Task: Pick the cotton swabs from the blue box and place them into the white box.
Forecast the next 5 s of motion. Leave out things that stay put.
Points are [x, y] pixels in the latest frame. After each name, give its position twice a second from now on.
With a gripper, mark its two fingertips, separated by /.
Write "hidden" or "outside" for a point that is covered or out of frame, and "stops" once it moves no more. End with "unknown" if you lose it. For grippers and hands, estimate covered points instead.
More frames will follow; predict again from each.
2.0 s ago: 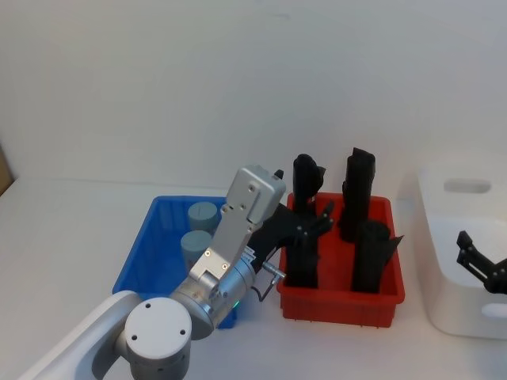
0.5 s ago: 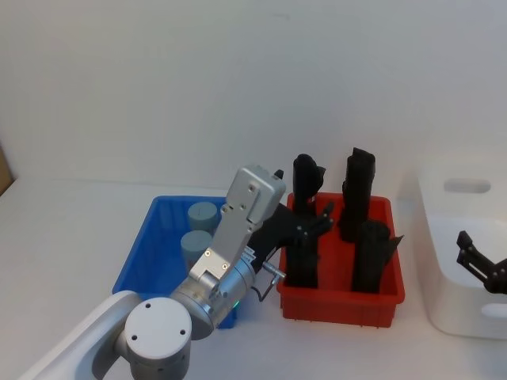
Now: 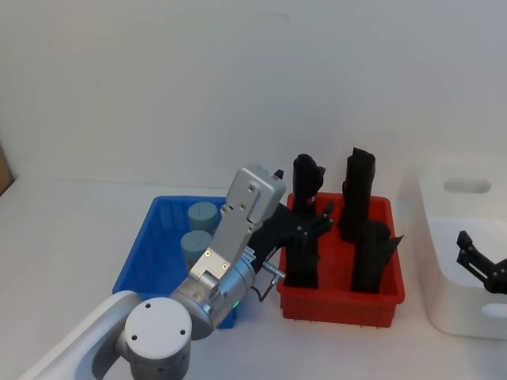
black garbage bag roll: [371, 256] [371, 256] [371, 256] [371, 256] [371, 256] [371, 256] [372, 244] [374, 222] [376, 201] [405, 156] [457, 136]
robot's right gripper: [461, 237]/outside [461, 237]/outside [461, 237]/outside [435, 240]/[488, 225] [396, 252]/[440, 232] [359, 249]/[395, 226] [347, 242]/[375, 221] [349, 234]/[365, 223] [357, 187]/[373, 176] [401, 118]/[419, 108] [452, 98]/[473, 91]

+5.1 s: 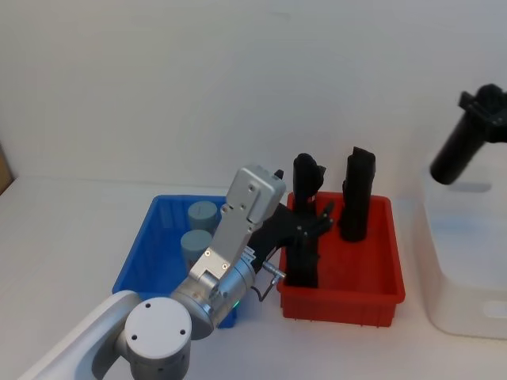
black garbage bag roll: [467, 135] [501, 158] [498, 210] [489, 236] [485, 241] stops
robot's left gripper: [280, 178]/[328, 208] [280, 178]/[328, 208] [280, 178]/[328, 208] [267, 175]/[315, 205] [197, 186]/[247, 211] [154, 221]/[202, 242] [150, 236]/[193, 258] [155, 236]/[196, 257] [164, 236]/[204, 257] [168, 232]/[207, 253] [174, 232]/[212, 251]
robot's right gripper: [463, 99]/[484, 93] [499, 119]/outside [498, 128]/outside [494, 132]/outside stops

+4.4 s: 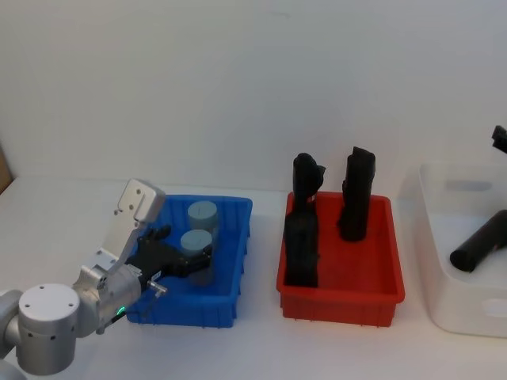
cotton swab jar with blue lid: [198, 258] [197, 257] [196, 255] [198, 244] [205, 216] [227, 169] [269, 121] [310, 100] [327, 93] [309, 100] [292, 106]
robot's left gripper: [167, 233]/[206, 253] [173, 232]/[212, 252] [181, 234]/[209, 248] [184, 230]/[210, 243] [191, 194]/[219, 210] [212, 144]/[242, 164] [265, 89]/[297, 116] [309, 66]/[341, 98] [315, 67]/[347, 99] [293, 77]/[327, 102] [275, 82]/[310, 103]
robot's right gripper: [494, 133]/outside [494, 133]/outside [494, 133]/outside [494, 133]/outside [494, 133]/outside [471, 133]/outside [423, 143]/[464, 125] [364, 156]/[399, 124] [320, 161]/[348, 119] [309, 162]/[336, 118] [305, 169]/[330, 125]

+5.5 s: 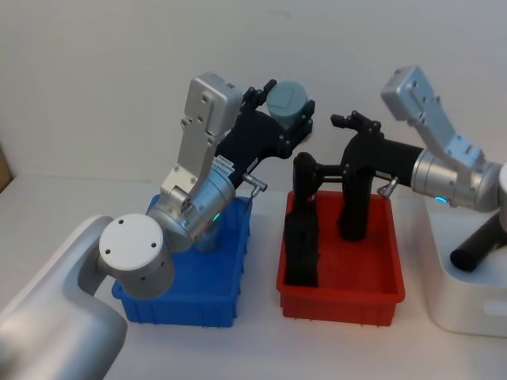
cotton swab jar with blue lid: [290, 112] [295, 119] [300, 123] [301, 124] [302, 125] [306, 123] [311, 120] [354, 124] [415, 135] [432, 142] [448, 149]
robot's left gripper: [274, 90]/[308, 109] [280, 96]/[312, 115] [285, 100]/[317, 118] [287, 103]/[319, 121] [287, 103]/[320, 121] [287, 103]/[322, 123] [280, 101]/[327, 127] stops
robot's right gripper: [306, 162]/[333, 120] [300, 161]/[326, 119] [290, 162]/[317, 119] [287, 151]/[310, 115] [289, 144]/[306, 116] [288, 143]/[306, 115] [299, 139]/[318, 112] [341, 141]/[363, 117] [401, 151]/[427, 132] [437, 173]/[463, 158] [434, 170]/[459, 158]

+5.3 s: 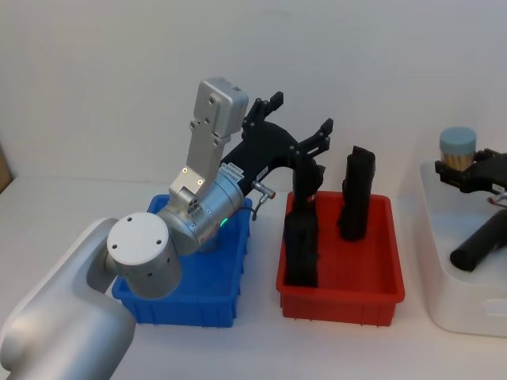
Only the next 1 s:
cotton swab jar with blue lid: [458, 153] [451, 209] [448, 242]
robot's right gripper: [439, 166]/[463, 154] [437, 165]/[469, 149] [435, 166]/[473, 147]

